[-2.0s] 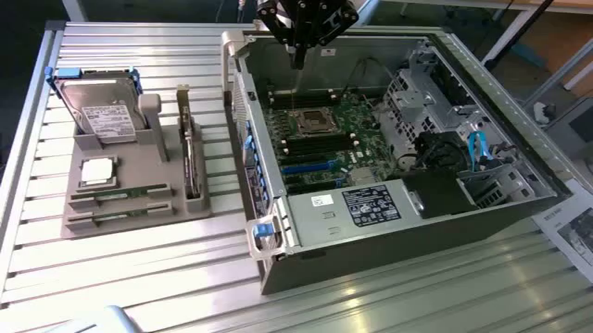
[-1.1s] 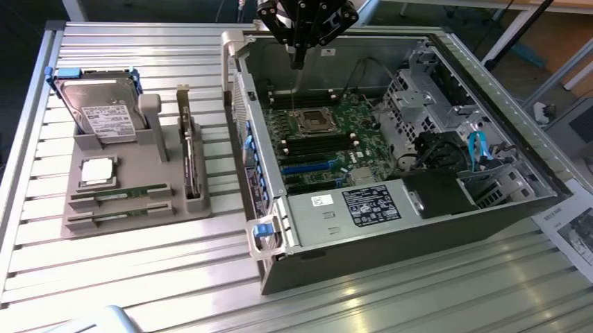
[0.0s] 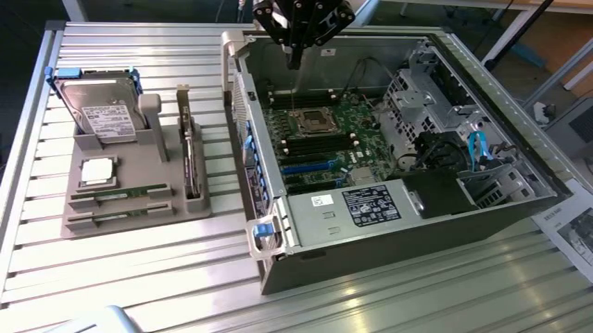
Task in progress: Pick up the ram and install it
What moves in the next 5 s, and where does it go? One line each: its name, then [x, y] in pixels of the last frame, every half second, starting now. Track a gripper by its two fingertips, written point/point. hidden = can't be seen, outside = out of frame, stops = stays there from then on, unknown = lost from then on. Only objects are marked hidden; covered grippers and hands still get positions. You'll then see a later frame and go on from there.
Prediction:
gripper: [273, 104]/[273, 104] [268, 103]/[268, 103] [263, 103]/[263, 103] [258, 103]/[258, 103] [246, 102]/[246, 102] [239, 102]/[239, 102] [229, 101]/[229, 101] [220, 101]/[220, 101] [214, 101]/[213, 101] [206, 101]/[206, 100] [197, 100]/[196, 100]

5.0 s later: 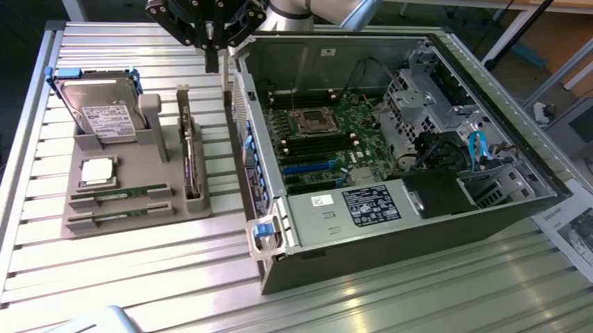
gripper: [197, 100]/[196, 100] [186, 100]/[186, 100] [176, 99]/[176, 99] [163, 99]/[163, 99] [151, 99]/[150, 99] [136, 98]/[136, 98] [125, 98]/[125, 98] [110, 97]/[110, 97] [104, 97]/[104, 97] [102, 100]/[102, 100] [99, 104]/[99, 104]

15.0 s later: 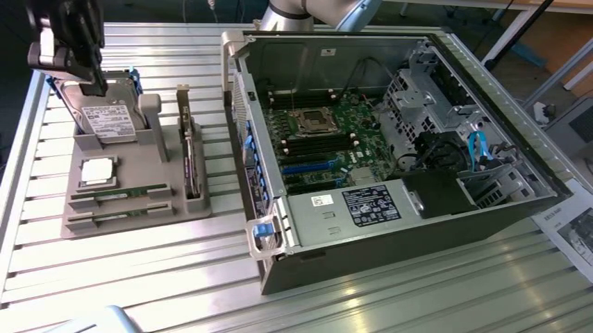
gripper: [90, 108]/[90, 109] [89, 109]/[89, 109] [89, 109]/[89, 109] [89, 109]/[89, 109] [88, 110]/[88, 110] [85, 114]/[85, 114] [84, 117]/[84, 117] [84, 120]/[84, 120] [85, 125]/[85, 125] [87, 131]/[87, 131] [89, 135]/[89, 135]

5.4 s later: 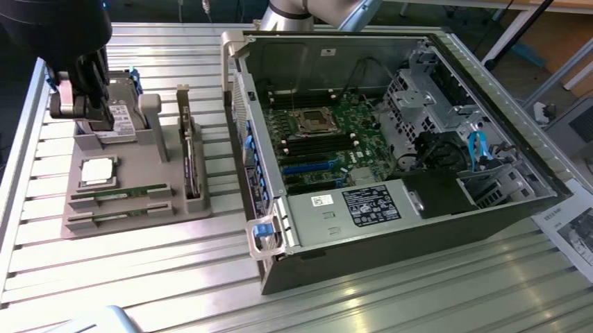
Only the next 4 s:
gripper: [90, 138]/[90, 138] [93, 144]/[92, 144] [94, 148]/[93, 148] [93, 152]/[93, 152] [91, 157]/[91, 157] [88, 161]/[88, 161] [88, 161]/[88, 162] [89, 167]/[89, 167] [89, 175]/[89, 176]

